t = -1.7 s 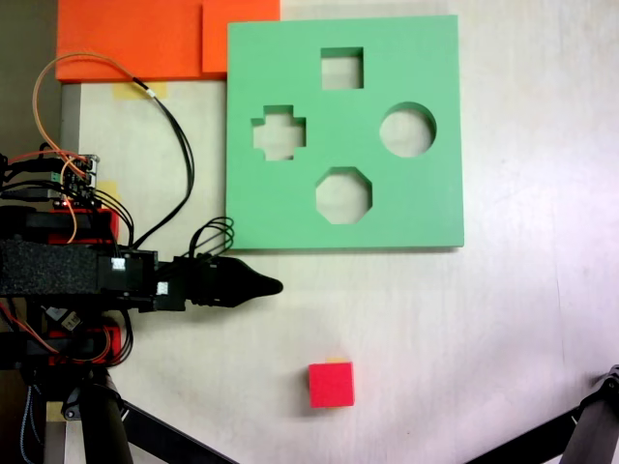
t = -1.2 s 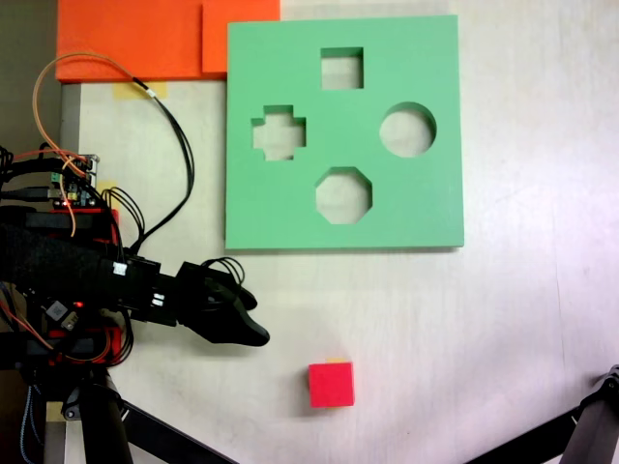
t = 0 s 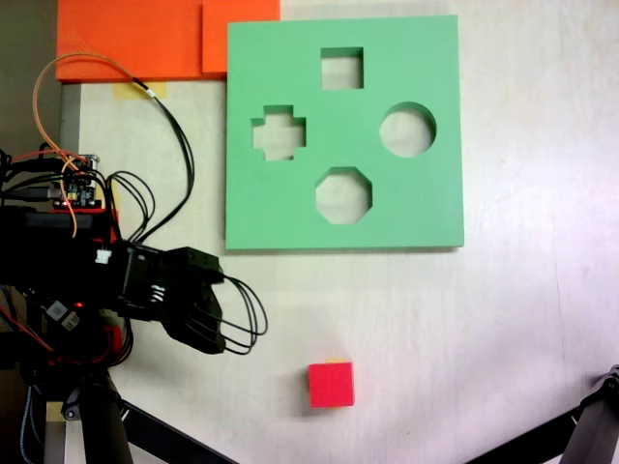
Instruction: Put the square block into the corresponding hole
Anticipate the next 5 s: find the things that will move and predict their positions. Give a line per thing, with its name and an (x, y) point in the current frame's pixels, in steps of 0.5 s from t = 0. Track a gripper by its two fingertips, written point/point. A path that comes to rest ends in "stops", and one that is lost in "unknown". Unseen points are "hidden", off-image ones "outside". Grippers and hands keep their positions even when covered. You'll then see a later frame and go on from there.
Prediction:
red square block: (331, 385) (331, 385) (331, 385) (331, 385) (332, 377) (333, 377) (347, 341) (349, 230) (344, 129) (331, 88) (327, 75)
black robot gripper: (217, 350)/(215, 280) (265, 379)/(264, 306) (313, 408)/(312, 332) (332, 418)/(333, 346) (333, 401)/(334, 353) (334, 400)/(335, 355) (344, 365)/(346, 316) (344, 254)/(348, 205) (337, 152)/(342, 105) (324, 111)/(328, 65) (320, 99)/(323, 53)

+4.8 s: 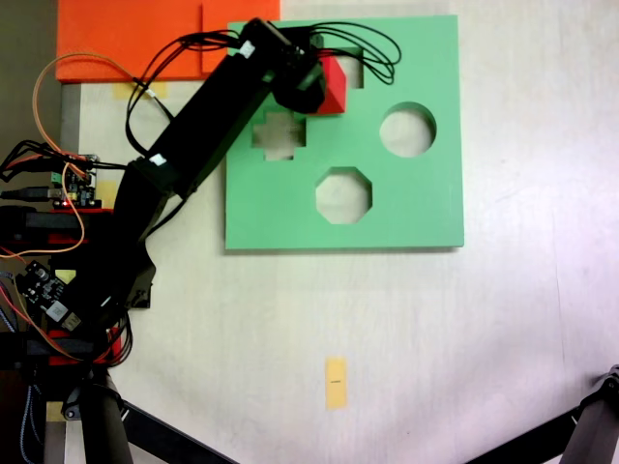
red square block: (322, 83) (336, 63) (339, 60) stops
black robot gripper: (315, 106)/(318, 60) (327, 87)/(330, 43) (330, 84)/(333, 41) (335, 87)/(337, 42) (344, 126)/(338, 43) (358, 182)/(321, 89) (331, 245)/(306, 196) (304, 307)/(290, 304) (280, 299)/(275, 297) (281, 285)/(276, 285) (281, 275)/(259, 288)

